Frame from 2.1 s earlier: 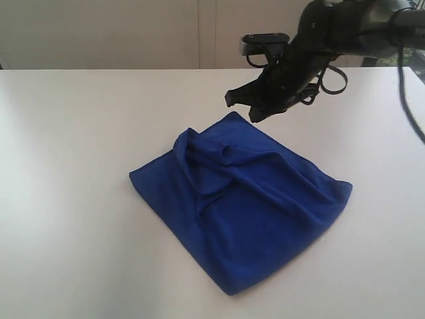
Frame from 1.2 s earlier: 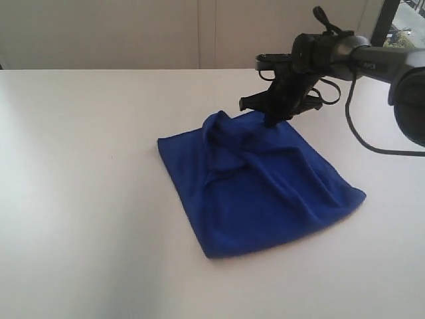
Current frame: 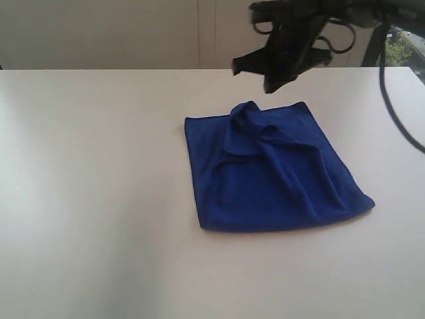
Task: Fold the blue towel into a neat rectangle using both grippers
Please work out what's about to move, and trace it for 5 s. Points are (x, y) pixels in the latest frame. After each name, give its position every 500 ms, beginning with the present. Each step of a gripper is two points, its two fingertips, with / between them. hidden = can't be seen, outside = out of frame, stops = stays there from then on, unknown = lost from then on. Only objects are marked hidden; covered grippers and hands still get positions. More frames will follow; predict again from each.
blue towel: (268, 173) (268, 173) (260, 174) (249, 176) (242, 177) (239, 177) (235, 178) stops
robot's right gripper: (268, 89)/(268, 89) (209, 155)/(209, 154) (200, 180)/(200, 180) (178, 184)/(178, 184) (159, 178)/(160, 178) (165, 171)/(165, 171) (163, 185)/(163, 185) (156, 183)/(156, 183) (236, 133)/(236, 133) (263, 120)/(263, 120) (247, 130)/(254, 143)

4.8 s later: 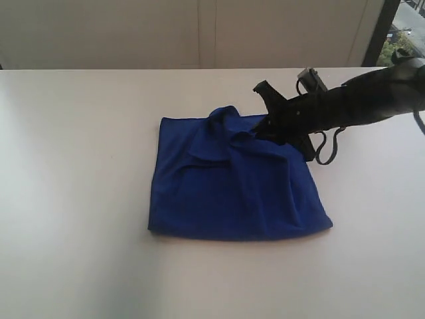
robot's left gripper: outside outside outside outside (112, 128)/(114, 127) (175, 146)/(183, 141) (176, 161)/(193, 148) (183, 165)/(198, 150) (185, 164)/(199, 150) (190, 161)/(194, 157) (193, 159)/(195, 158)
robot's right gripper: (250, 131)/(254, 137) (242, 128)/(248, 142) (251, 131)/(251, 133) (254, 112)/(254, 112) (262, 99)/(262, 99) (262, 100)/(262, 100) stops

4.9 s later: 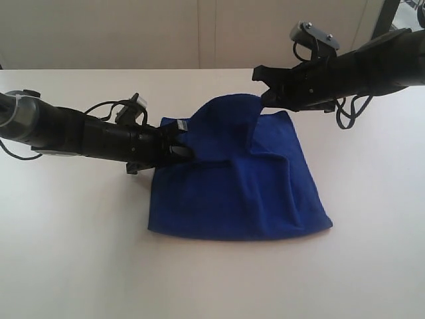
blue towel: (233, 175) (233, 175) (233, 175) (233, 175) (233, 172) (232, 167) (235, 166) (242, 167) (242, 199) (249, 205) (247, 198)
robot's left gripper: (193, 159)/(195, 158) (188, 163)/(197, 155) (187, 158)/(200, 145) (188, 161)/(199, 150) (189, 143)/(191, 141) (177, 118)/(178, 117) (133, 116)/(135, 116) (128, 129)/(130, 130) (95, 199)/(97, 200) (100, 165)/(103, 165) (123, 129)/(126, 130)
robot's right gripper: (263, 103)/(263, 103) (263, 103)/(263, 103) (262, 103)/(263, 103) (262, 103)/(263, 103) (264, 102)/(264, 102) (283, 92)/(283, 92) (314, 81)/(315, 81) (368, 91)/(368, 91) (403, 158)/(403, 158) outside (383, 117)/(383, 117)

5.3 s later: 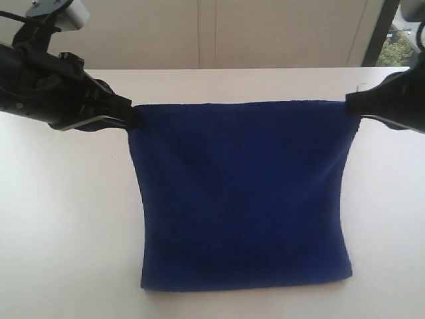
blue towel: (244, 193) (240, 185) (235, 176) (236, 169) (232, 160) (234, 161) (233, 168) (233, 173) (234, 178) stops
robot's left gripper: (133, 118)/(135, 118) (150, 108)/(153, 108) (148, 88)/(151, 88) (159, 80)/(162, 80) (157, 70)/(159, 70) (163, 79)/(165, 79) (163, 97)/(165, 97) (156, 97)/(172, 96) (149, 107)/(153, 107) (135, 132)/(137, 131) (152, 188)/(155, 188)
robot's right gripper: (358, 107)/(358, 107) (332, 101)/(332, 101) (318, 83)/(319, 83) (308, 72)/(308, 72) (300, 65)/(300, 65) (304, 72)/(304, 72) (301, 92)/(302, 92) (299, 87)/(308, 88) (296, 100)/(299, 100) (314, 140)/(314, 140) (329, 195)/(329, 195)

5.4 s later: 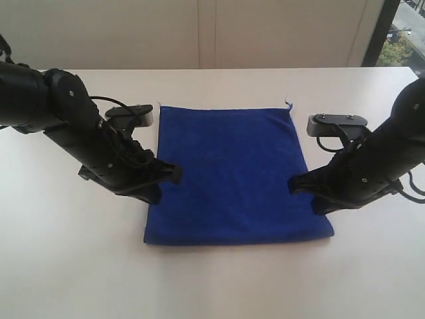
blue towel: (234, 178) (234, 179) (232, 180) (228, 183) (225, 185) stops
robot's left gripper: (157, 196)/(159, 196) (153, 219)/(156, 219) (151, 233)/(154, 233) (140, 238)/(142, 238) (133, 239)/(136, 240) (134, 222)/(136, 223) (119, 213)/(120, 215) (131, 218)/(131, 220) (134, 216)/(135, 240) (134, 221)/(132, 246) (137, 236)/(136, 261)
robot's right gripper: (315, 210)/(315, 210) (314, 216)/(314, 216) (314, 222)/(314, 222) (313, 229)/(313, 229) (311, 232)/(311, 232) (310, 208)/(311, 208) (322, 196)/(322, 195) (314, 233)/(314, 231) (314, 250)/(311, 223) (316, 256)/(310, 225) (314, 257)/(309, 227)

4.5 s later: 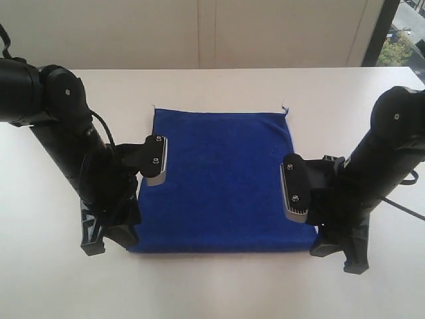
blue towel: (223, 185) (223, 185) (223, 185) (223, 185) (223, 185) (223, 185) (221, 186) (220, 183) (218, 167) (217, 157) (214, 147)
robot's left gripper: (134, 221)/(132, 246) (137, 236)/(136, 261) (140, 231)/(139, 256) (140, 232)/(139, 254) (139, 233)/(137, 261) (139, 238)/(137, 260) (139, 244)/(138, 247) (133, 235)/(133, 238) (132, 178)/(133, 181) (142, 142)/(143, 145) (136, 119)/(137, 121)
robot's right gripper: (316, 256)/(310, 225) (314, 257)/(309, 227) (313, 263)/(308, 234) (312, 257)/(309, 239) (311, 256)/(309, 240) (311, 256)/(309, 240) (310, 247)/(309, 241) (311, 240)/(310, 236) (301, 184)/(301, 183) (292, 130)/(292, 129) (286, 112)/(286, 111)

